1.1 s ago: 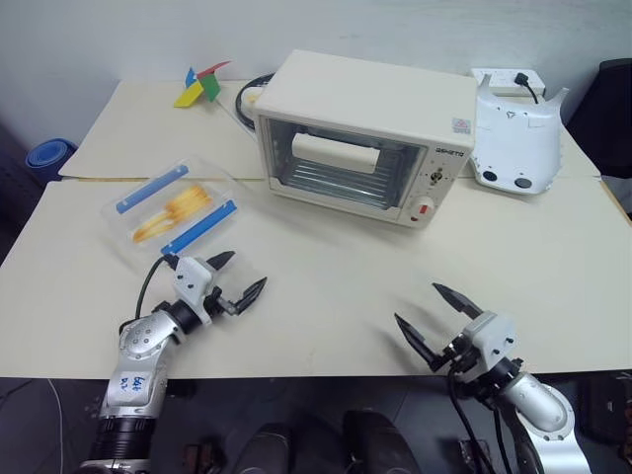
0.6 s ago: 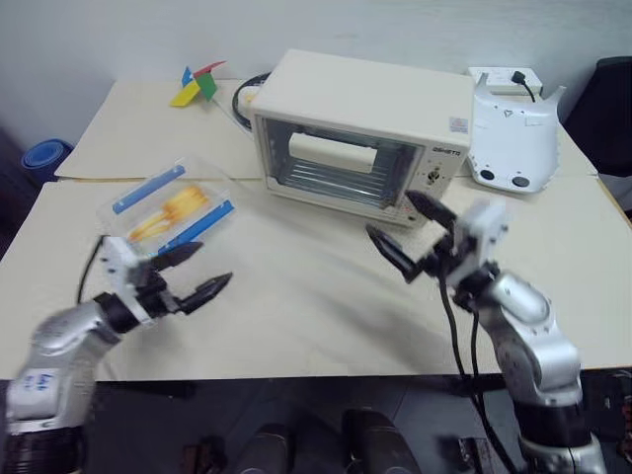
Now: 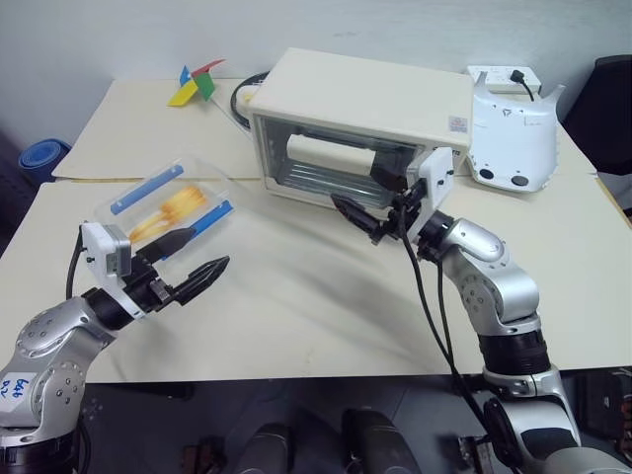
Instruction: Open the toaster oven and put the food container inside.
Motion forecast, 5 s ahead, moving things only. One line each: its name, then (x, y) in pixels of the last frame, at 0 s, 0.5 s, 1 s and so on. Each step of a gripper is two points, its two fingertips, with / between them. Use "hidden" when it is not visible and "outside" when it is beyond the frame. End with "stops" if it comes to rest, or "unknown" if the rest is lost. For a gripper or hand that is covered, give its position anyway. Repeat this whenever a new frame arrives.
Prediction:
glass toaster oven door: (334, 166) (313, 208) (314, 221) (315, 240) (320, 241) stops
clear food container with blue clips: (169, 213) (166, 214) (160, 215) (166, 215) (173, 212) (185, 209) (175, 212) (177, 216) (178, 218) (174, 216) (182, 198)
left gripper: (196, 229)/(230, 257) (203, 155)/(218, 165) (271, 190)/(273, 195) (254, 245)/(259, 250) (142, 255)/(167, 257) (66, 245)/(99, 233) (131, 208)/(135, 215) (123, 212)/(127, 221) (119, 218)/(123, 229) (130, 229)/(134, 236) (130, 201)/(134, 215)
right gripper: (331, 195)/(367, 164) (322, 279)/(345, 232) (347, 300)/(366, 253) (397, 300)/(424, 255) (371, 267)/(397, 219) (353, 271)/(377, 216) (354, 273)/(380, 218) (353, 267)/(380, 214) (353, 263)/(380, 211) (354, 267)/(381, 216) (360, 274)/(387, 225)

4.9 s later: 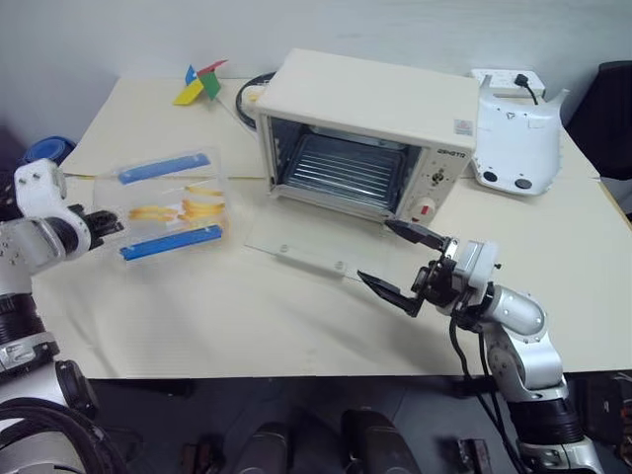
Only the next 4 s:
glass toaster oven door: (322, 240) (321, 240) (318, 240) (324, 241) (316, 241) (313, 240) (311, 240) (315, 218) (317, 188)
clear food container with blue clips: (165, 208) (240, 205) (313, 213) (320, 211) (320, 195) (328, 175) (330, 168) stops
left gripper: (116, 214)/(122, 226) (191, 189)/(194, 199) (268, 173)/(270, 179) (224, 230)/(225, 234) (276, 215)/(278, 219) (254, 218)/(258, 232) (224, 230)/(233, 258) (196, 230)/(210, 270) (179, 212)/(200, 250)
right gripper: (357, 271)/(384, 222) (369, 277)/(399, 231) (379, 282)/(413, 238) (339, 286)/(347, 274) (340, 244)/(344, 241) (368, 242)/(371, 239) (398, 253)/(400, 250) (391, 243)/(395, 239) (378, 204)/(382, 199)

